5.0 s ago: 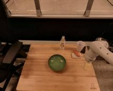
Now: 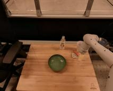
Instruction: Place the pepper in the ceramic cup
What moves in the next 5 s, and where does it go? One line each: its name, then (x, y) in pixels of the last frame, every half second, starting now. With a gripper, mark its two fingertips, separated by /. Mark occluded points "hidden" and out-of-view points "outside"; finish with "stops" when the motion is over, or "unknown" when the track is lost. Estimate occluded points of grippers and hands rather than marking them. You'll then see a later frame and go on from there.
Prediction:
red chili pepper: (77, 53) (77, 53) (77, 53) (77, 53) (77, 53) (77, 53) (76, 53) (74, 54) (73, 54) (72, 53) (71, 53)
robot's right gripper: (78, 62)/(77, 53) (77, 62)/(76, 53) (77, 61)/(76, 52) (77, 60)/(76, 51) (77, 59)/(76, 51) (77, 59)/(76, 50) (77, 60)/(76, 52) (77, 58)/(76, 54) (76, 56)/(76, 56) (76, 56)/(76, 56) (75, 55)/(75, 54)

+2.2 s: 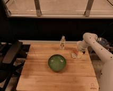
red chili pepper: (77, 53) (77, 53) (76, 53) (74, 54) (73, 53) (72, 53) (71, 52) (72, 51) (72, 49) (73, 48) (73, 47)
robot's right gripper: (77, 59)/(76, 50) (77, 59)/(76, 51) (77, 60)/(76, 53) (76, 57)/(76, 55) (76, 56)/(76, 56) (76, 56)/(76, 55) (76, 54)/(75, 53) (75, 52)/(75, 51) (75, 49)/(75, 48) (75, 46)/(75, 45) (73, 44)/(73, 43)

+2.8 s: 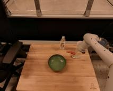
red chili pepper: (71, 53) (72, 51) (72, 50) (72, 49) (73, 47) (73, 46) (73, 45) (74, 43) (74, 42) (75, 40) (75, 39)
robot's right gripper: (75, 55)/(75, 54) (75, 53)/(75, 52) (75, 50)/(75, 49) (75, 47)/(75, 46) (74, 44)/(74, 44) (73, 44)/(73, 44) (78, 42)/(78, 41) (83, 42)/(83, 41) (81, 42)/(82, 41) (81, 42)/(81, 42) (79, 43)/(79, 42)

